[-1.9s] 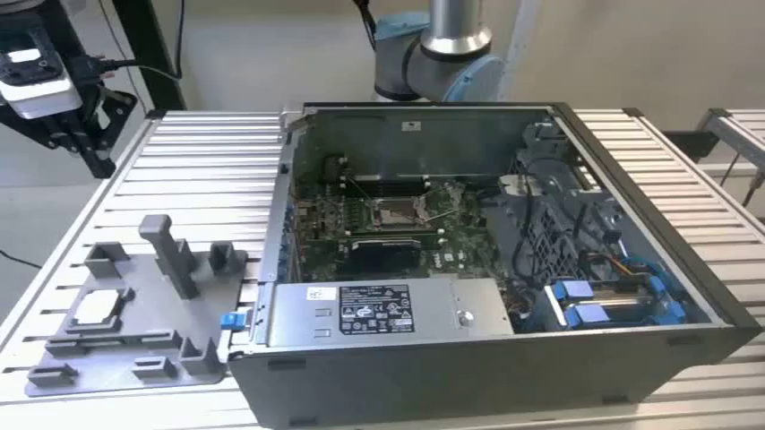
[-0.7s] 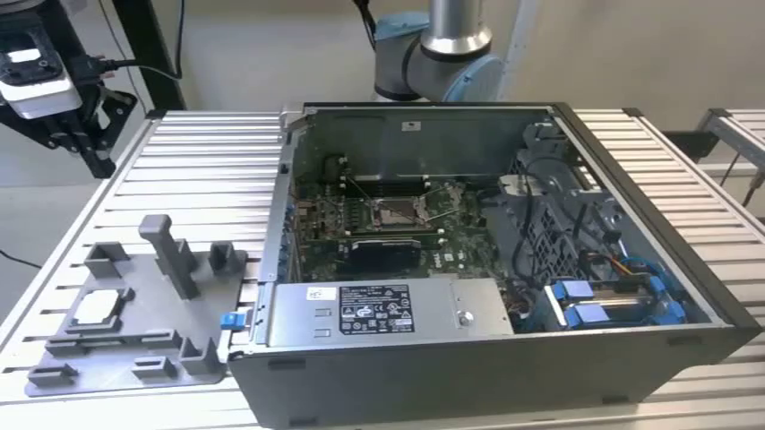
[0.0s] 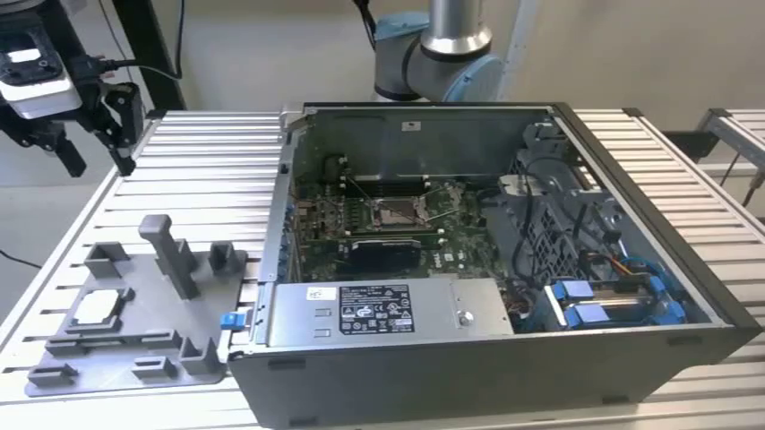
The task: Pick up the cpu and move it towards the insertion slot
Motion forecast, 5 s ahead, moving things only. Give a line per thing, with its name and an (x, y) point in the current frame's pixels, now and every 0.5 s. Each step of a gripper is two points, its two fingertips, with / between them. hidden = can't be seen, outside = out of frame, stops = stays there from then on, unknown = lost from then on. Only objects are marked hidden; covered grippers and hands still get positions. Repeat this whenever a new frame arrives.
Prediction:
gripper: (150, 162)/(68, 164) (150, 162)/(68, 164) (150, 162)/(69, 165) (152, 166)/(71, 168) (153, 169)/(73, 172) (155, 173)/(76, 175) (157, 177)/(78, 179) (156, 177)/(77, 180) (152, 180)/(72, 183) (144, 186)/(62, 189) (136, 195)/(51, 199)

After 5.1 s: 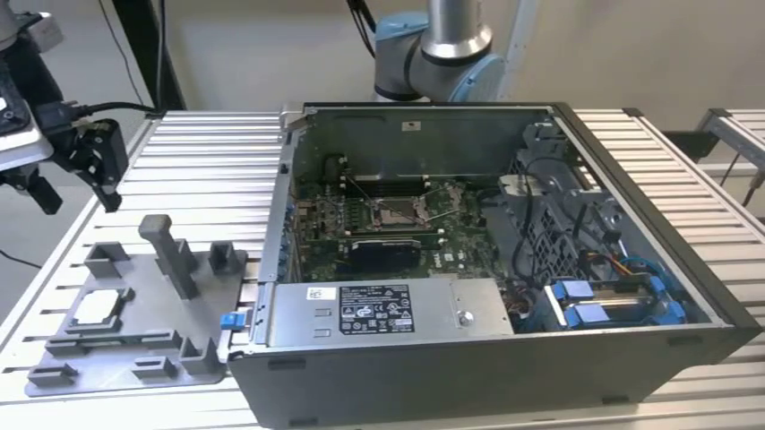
gripper: (134, 197)/(49, 201) (121, 202)/(35, 206) (112, 203)/(26, 209) (111, 205)/(25, 210) (112, 207)/(26, 212) (112, 208)/(27, 213) (114, 210)/(29, 216) (115, 213)/(31, 218) (117, 215)/(33, 221) (118, 218)/(35, 223) (120, 221)/(38, 226)

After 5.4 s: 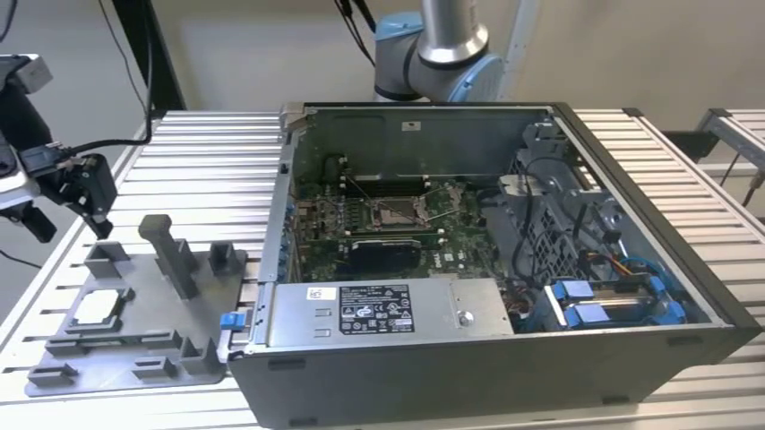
gripper: (123, 225)/(42, 231) (123, 234)/(44, 240) (126, 240)/(47, 246) (128, 246)/(51, 251) (129, 251)/(54, 256) (129, 256)/(54, 261) (128, 261)/(54, 266) (128, 267)/(55, 272) (129, 272)/(57, 278) (131, 277)/(59, 283) (133, 283)/(62, 288)

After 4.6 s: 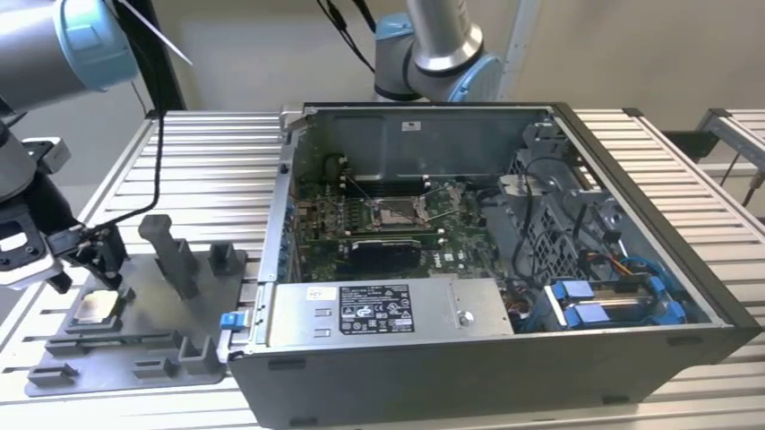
gripper: (131, 278)/(60, 284) (133, 283)/(63, 289) (134, 288)/(64, 293) (135, 291)/(65, 297) (135, 294)/(65, 300) (135, 297)/(65, 303) (135, 298)/(66, 304) (136, 298)/(66, 304) (136, 298)/(66, 304) (106, 306)/(106, 306) (106, 306)/(106, 306)

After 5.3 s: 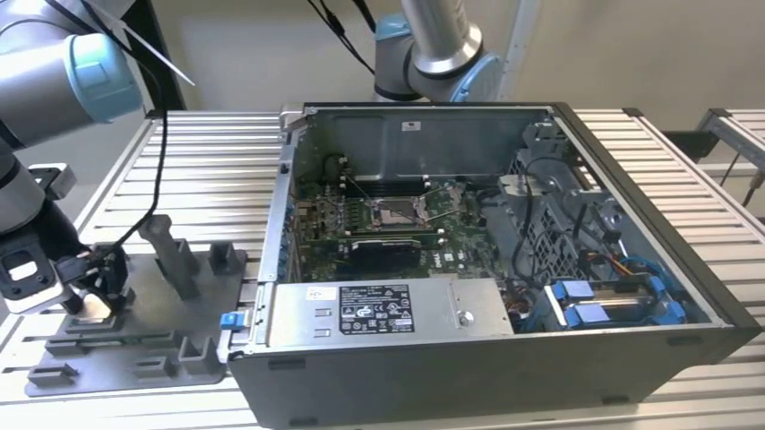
silver square CPU: (97, 306) (96, 306) (92, 302) (85, 296) (77, 288) (69, 280) (61, 271) (51, 260) (39, 247) (28, 234) (16, 220)
gripper: (106, 306)/(106, 306) (106, 306)/(106, 306) (102, 302)/(102, 302) (97, 296)/(97, 296) (91, 289)/(91, 289) (84, 281)/(84, 281) (76, 272)/(76, 272) (66, 259)/(66, 259) (55, 246)/(55, 246) (44, 232)/(44, 232) (32, 217)/(32, 217)

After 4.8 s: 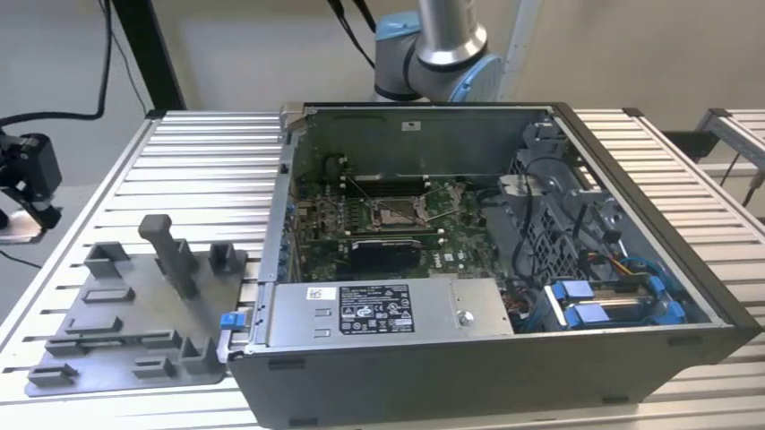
silver square CPU: (20, 226) (10, 211) (4, 200) (1, 190) (0, 180) (0, 177) (5, 176) (18, 176) (40, 175) (64, 175) (88, 175)
gripper: (37, 223)/(37, 223) (25, 209)/(25, 209) (15, 196)/(15, 196) (9, 184)/(9, 184) (6, 176)/(6, 176) (6, 176)/(6, 176) (14, 176)/(14, 176) (30, 175)/(30, 175) (52, 175)/(52, 175) (77, 174)/(77, 174) (102, 174)/(102, 174)

